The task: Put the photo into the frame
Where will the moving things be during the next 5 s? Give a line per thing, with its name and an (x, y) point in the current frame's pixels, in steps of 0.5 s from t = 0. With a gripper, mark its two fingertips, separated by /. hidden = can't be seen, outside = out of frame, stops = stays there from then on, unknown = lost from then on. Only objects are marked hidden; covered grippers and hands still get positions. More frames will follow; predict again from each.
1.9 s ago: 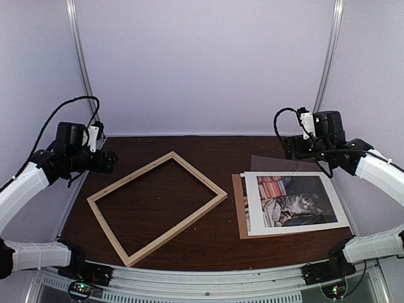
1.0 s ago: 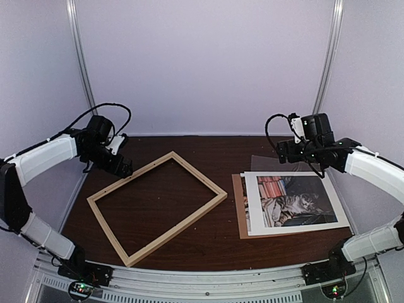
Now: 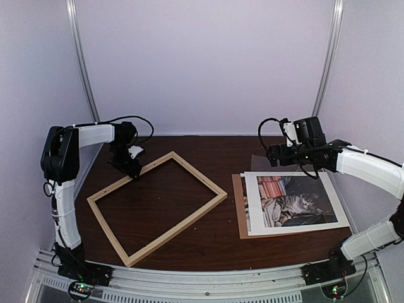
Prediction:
wooden picture frame: (155, 203) (155, 203) (160, 205) (164, 198) stops
robot's left gripper: (125, 173)/(138, 180) (130, 178)/(137, 181) (126, 185)/(133, 187) (126, 188)/(132, 187) (116, 179)/(133, 177) (116, 162)/(134, 161) (121, 164)/(139, 163) (128, 160)/(146, 160) (144, 158)/(165, 160) (156, 164)/(176, 167) (185, 168)/(205, 174)
robot's right gripper: (267, 155)/(290, 151) (267, 157)/(289, 154) (266, 163)/(289, 160) (268, 171)/(291, 168) (305, 167)/(326, 171) (319, 173)/(338, 180) (310, 177)/(327, 185) (295, 180)/(313, 186) (303, 177)/(323, 183) (315, 175)/(334, 182) (314, 181)/(331, 188)

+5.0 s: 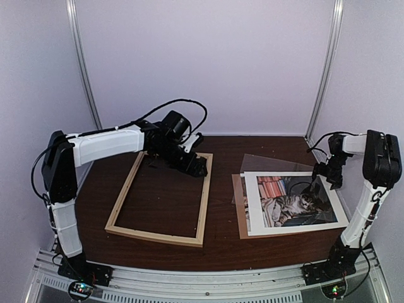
clear plastic sheet: (280, 187) (280, 187) (277, 187) (273, 187) (269, 185) stops
white mat border: (292, 201) (292, 201) (288, 201) (284, 201) (278, 200) (276, 200) stops
cat photo: (290, 202) (290, 202) (288, 202) (284, 202) (282, 202) stops
robot's left gripper: (187, 168)/(206, 175) (212, 176)/(230, 183) (223, 189)/(240, 193) (222, 188)/(239, 191) stops
robot's right gripper: (314, 181)/(331, 188) (314, 183)/(330, 190) (311, 183)/(326, 190) (309, 182)/(322, 190) (306, 181)/(317, 188) (304, 177)/(314, 185) (302, 176)/(313, 186) (311, 176)/(326, 185) (310, 174)/(324, 182) (307, 169)/(320, 178) (304, 170)/(315, 179)

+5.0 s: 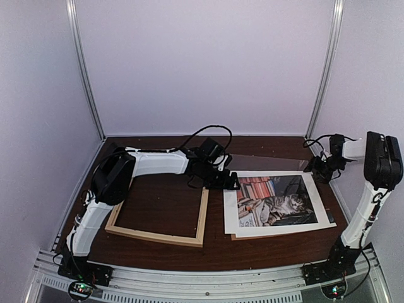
wooden picture frame: (164, 196) (164, 196) (164, 196) (164, 196) (164, 196) (164, 196) (164, 196) (164, 196) (156, 196) stops
clear plastic sheet: (268, 186) (268, 185) (267, 185) (266, 185) (266, 185) (266, 186) (264, 187) (261, 189) stops
white mat border: (273, 201) (273, 201) (273, 201) (273, 201) (273, 201) (272, 201) (269, 203) (266, 204) stops
cat photo: (279, 203) (279, 203) (279, 203) (279, 203) (279, 203) (278, 203) (275, 205) (272, 206) stops
brown backing board: (275, 204) (275, 204) (275, 204) (275, 204) (275, 204) (274, 204) (271, 206) (268, 207) stops
robot's left gripper: (222, 188)/(239, 188) (222, 188)/(238, 188) (220, 189)/(237, 189) (219, 189)/(236, 189) (219, 189)/(236, 189) (219, 190)/(236, 190) (218, 190)/(236, 190) (218, 190)/(235, 190) (210, 190)/(229, 191) (204, 191)/(224, 193) (205, 192)/(224, 194)
robot's right gripper: (304, 171)/(315, 179) (303, 171)/(313, 181) (304, 160)/(317, 170) (302, 158)/(314, 167) (300, 160)/(312, 169) (299, 162)/(310, 171) (297, 162)/(307, 171) (295, 162)/(304, 172) (295, 161)/(304, 172) (298, 168)/(311, 177) (296, 184)/(311, 191)

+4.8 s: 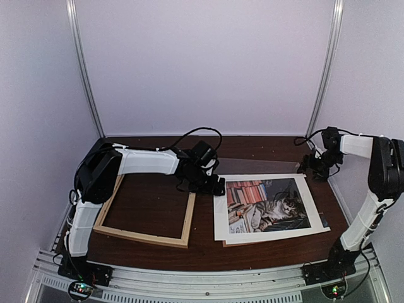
robot's left gripper: (205, 192)/(224, 194) (205, 192)/(224, 194) (206, 193)/(225, 194) (207, 194)/(226, 194) (208, 194)/(226, 192) (210, 198)/(227, 191) (204, 200)/(223, 195) (204, 202)/(224, 196) (204, 203)/(223, 195) (209, 202)/(226, 193) (202, 204)/(221, 196)
robot's right gripper: (298, 172)/(311, 180) (297, 193)/(312, 200) (298, 196)/(312, 202) (294, 196)/(308, 203) stops

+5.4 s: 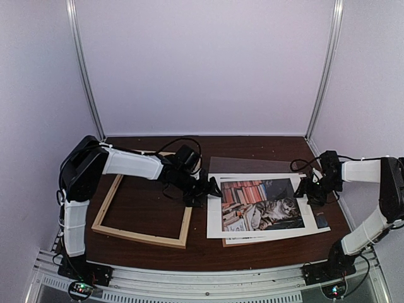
robot's left gripper: (205, 205)/(222, 196) (210, 202)/(226, 192) (198, 192)/(218, 189) (202, 190)/(221, 189) (205, 192)/(224, 190) (205, 192)/(224, 190) (210, 199)/(228, 199) (205, 209)/(224, 214) (204, 169)/(222, 176) (202, 170)/(220, 177) (200, 171)/(219, 174)
robot's right gripper: (294, 196)/(307, 203) (292, 196)/(305, 203) (293, 195)/(306, 203) (292, 194)/(305, 201) (291, 192)/(303, 199) (291, 192)/(302, 200) (294, 194)/(308, 202) (290, 196)/(305, 203) (282, 191)/(300, 197) (279, 169)/(298, 172) (279, 164)/(296, 168)

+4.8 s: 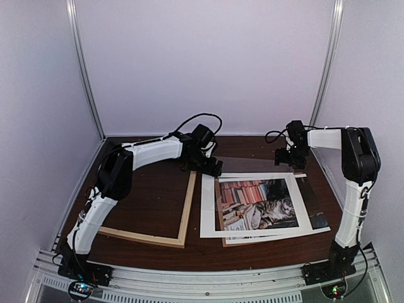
white mat border: (253, 204) (253, 204) (253, 204) (253, 204) (253, 204) (251, 204) (246, 206) stops
robot's right gripper: (277, 164)/(294, 167) (284, 164)/(300, 168) (282, 163)/(296, 169) (284, 161)/(294, 168) (286, 161)/(294, 170) (286, 162)/(292, 171) (286, 164)/(290, 174) (286, 162)/(290, 171) (285, 162)/(289, 169) (283, 162)/(288, 168) (280, 163)/(284, 168)

